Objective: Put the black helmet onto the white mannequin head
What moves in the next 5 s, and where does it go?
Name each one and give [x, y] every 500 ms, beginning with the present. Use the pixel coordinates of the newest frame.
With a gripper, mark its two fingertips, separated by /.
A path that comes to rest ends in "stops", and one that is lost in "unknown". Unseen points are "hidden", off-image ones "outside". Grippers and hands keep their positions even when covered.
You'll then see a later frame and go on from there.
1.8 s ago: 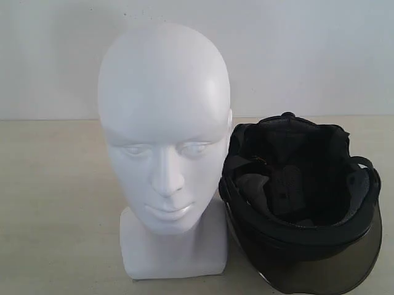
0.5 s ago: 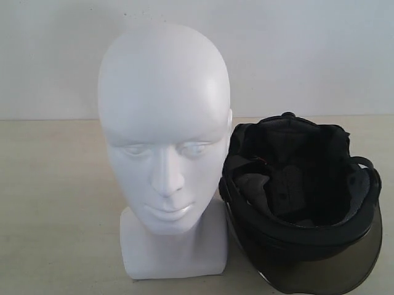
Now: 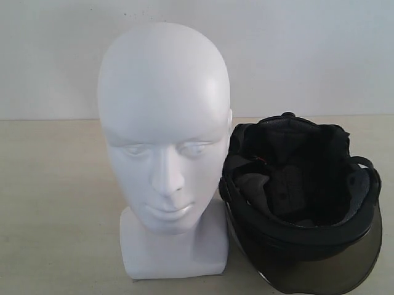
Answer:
black helmet with visor: [302, 202] [302, 202] [302, 202] [304, 205] [306, 208] [309, 210] [316, 211] [323, 211] stops
robot's right gripper: outside outside [362, 172]/outside [349, 182]/[386, 189] [361, 184]/[375, 186] [370, 187]/[384, 190] [385, 192]/outside [389, 190]/outside [373, 185]/outside [380, 140]/outside [261, 144]/[308, 142]

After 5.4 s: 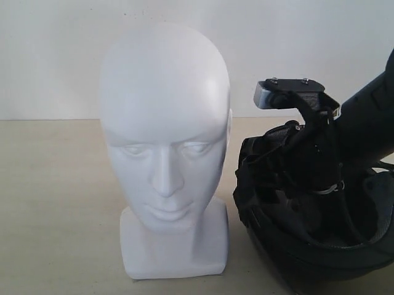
black helmet with visor: [323, 212] [323, 212] [323, 212] [323, 212] [323, 212] [323, 212] [323, 212] [323, 212] [323, 212] [327, 212] [340, 212]
robot's right gripper: [234, 199]/[281, 191] [245, 205]/[294, 196] [246, 206]/[295, 198] [245, 206]/[294, 200] [246, 220]/[296, 217] [221, 217]/[270, 211] [222, 232]/[269, 224] [234, 225]/[266, 219] [232, 235]/[266, 228] [234, 227]/[261, 221] [259, 212]/[282, 210]

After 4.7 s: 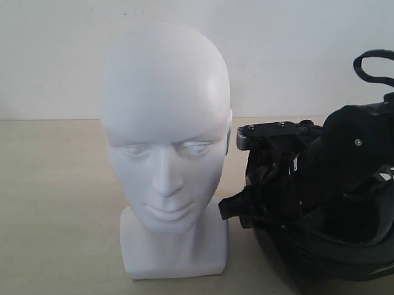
black helmet with visor: [329, 212] [348, 213] [360, 216] [356, 187] [381, 176] [384, 160] [358, 152] [346, 144] [339, 135] [323, 60] [312, 5]
robot's right gripper: [237, 224]/[263, 219] [265, 209]/[286, 207] [284, 187]/[305, 191] [290, 124]/[309, 134] [315, 104]/[336, 114] [333, 82]/[357, 92] [324, 59]/[344, 74] [309, 45]/[328, 60] [295, 48]/[313, 63] outside outside

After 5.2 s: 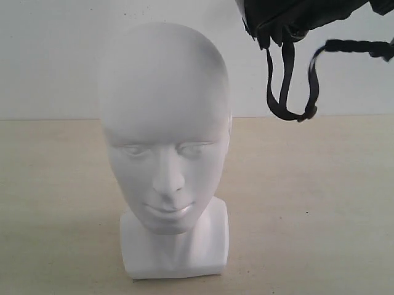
black helmet with visor: [311, 0] [289, 0] [272, 0] [229, 0] [174, 0] [137, 0] [119, 0] [111, 0] [111, 0] [116, 0] [117, 0]

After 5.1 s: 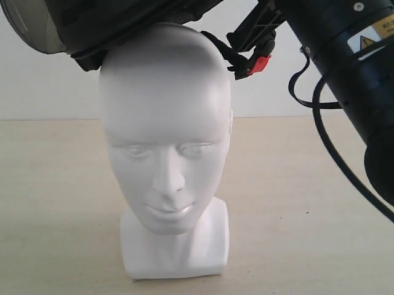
black helmet with visor: [117, 0] [132, 0] [137, 2] [145, 12] [152, 26] [155, 35] [158, 38] [161, 41] stops
robot's right gripper: outside outside outside outside outside/[248, 12] [272, 9]/[251, 47] [264, 35]/[247, 70] [261, 43]/[250, 67] [260, 36]/[243, 81] [248, 39]/[232, 86] [247, 37]/[228, 85]

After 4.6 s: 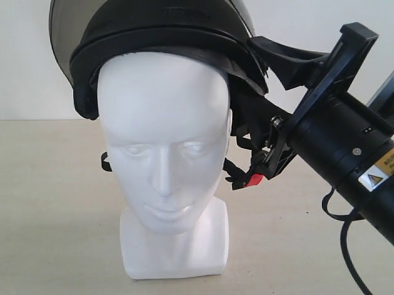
robot's right gripper: [247, 38]/[230, 85] [247, 39]/[227, 87] [246, 54]/[227, 101] [246, 51]/[230, 104] [277, 68]/[261, 126] outside outside [337, 76]/[337, 76] [327, 61]/[327, 61] outside outside

